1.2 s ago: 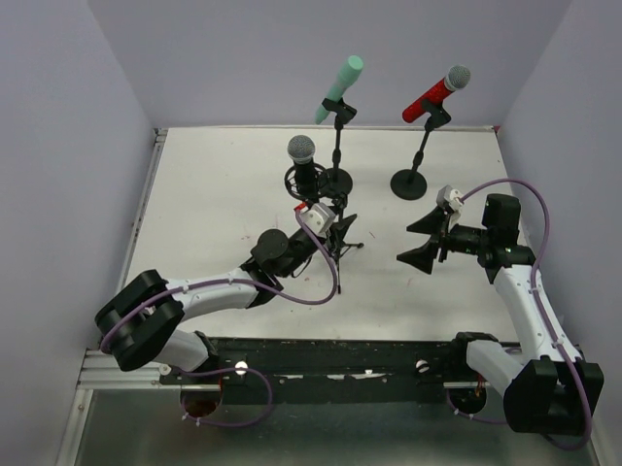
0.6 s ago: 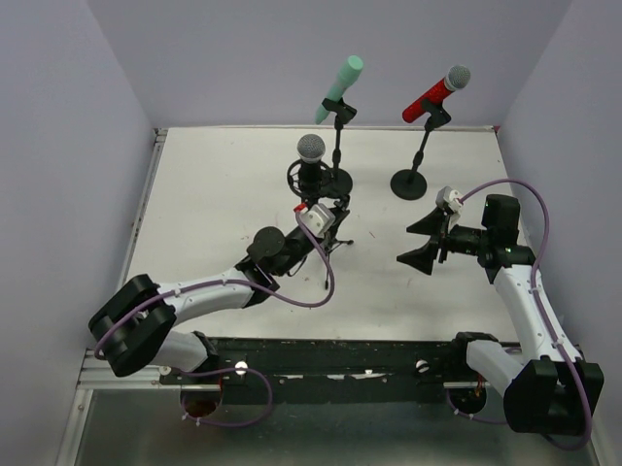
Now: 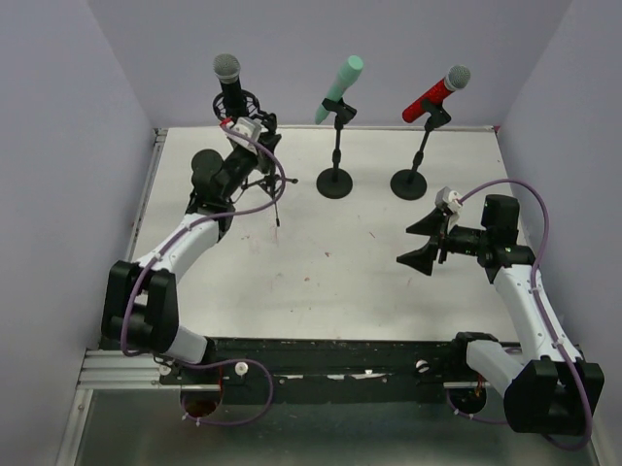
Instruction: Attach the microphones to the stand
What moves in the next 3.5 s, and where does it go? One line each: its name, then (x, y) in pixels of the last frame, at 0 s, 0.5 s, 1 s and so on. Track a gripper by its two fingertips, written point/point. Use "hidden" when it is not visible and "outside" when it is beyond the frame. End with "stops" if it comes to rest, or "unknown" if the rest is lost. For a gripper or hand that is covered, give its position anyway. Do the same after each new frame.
robot's left gripper: (279, 132)/(280, 133) (284, 124)/(285, 124) (280, 128)/(286, 132) (272, 126)/(287, 136) (256, 150)/(283, 166) (219, 177)/(253, 191) (210, 233)/(244, 241) (209, 233)/(243, 242)
robot's right gripper: (397, 257)/(406, 230) (396, 258)/(404, 231) (395, 260)/(403, 233) (394, 261)/(402, 234) (394, 261)/(401, 234) (405, 222)/(428, 206) (441, 189)/(475, 191) (442, 195)/(476, 197)

